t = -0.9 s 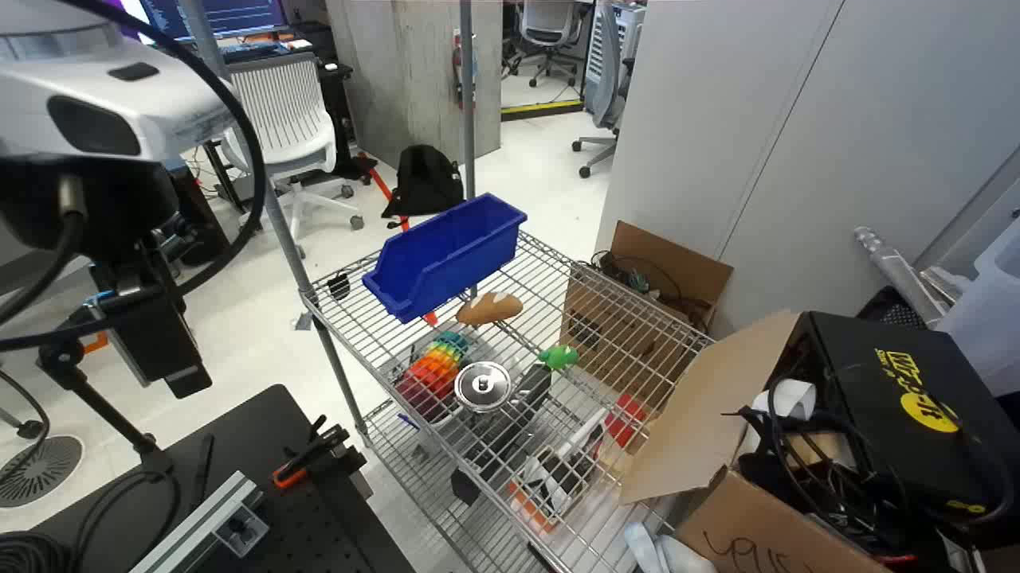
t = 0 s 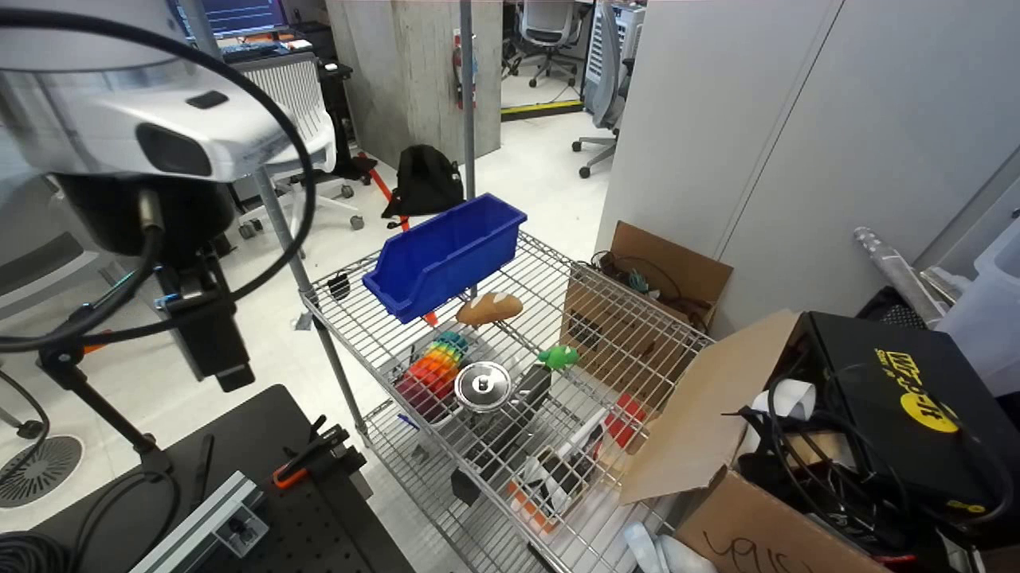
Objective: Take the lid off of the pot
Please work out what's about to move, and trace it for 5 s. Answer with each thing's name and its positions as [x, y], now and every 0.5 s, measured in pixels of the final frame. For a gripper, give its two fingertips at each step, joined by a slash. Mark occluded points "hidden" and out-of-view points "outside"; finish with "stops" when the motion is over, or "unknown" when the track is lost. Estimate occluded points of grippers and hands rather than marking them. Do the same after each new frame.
round silver pot lid: [481, 384] [481, 384] [481, 384] [481, 384] [481, 384] [481, 384] [483, 385] [487, 379] [531, 359] [576, 392] [591, 441]
gripper: [242, 382]/[221, 317] [394, 357]/[369, 307] [468, 361]/[449, 316] [489, 384]/[471, 344] [487, 388]/[470, 351] [493, 392]/[477, 358] [493, 383]/[483, 359] [497, 380]/[488, 357] [538, 356]/[529, 332] [584, 393]/[579, 367] [601, 444]/[598, 417]

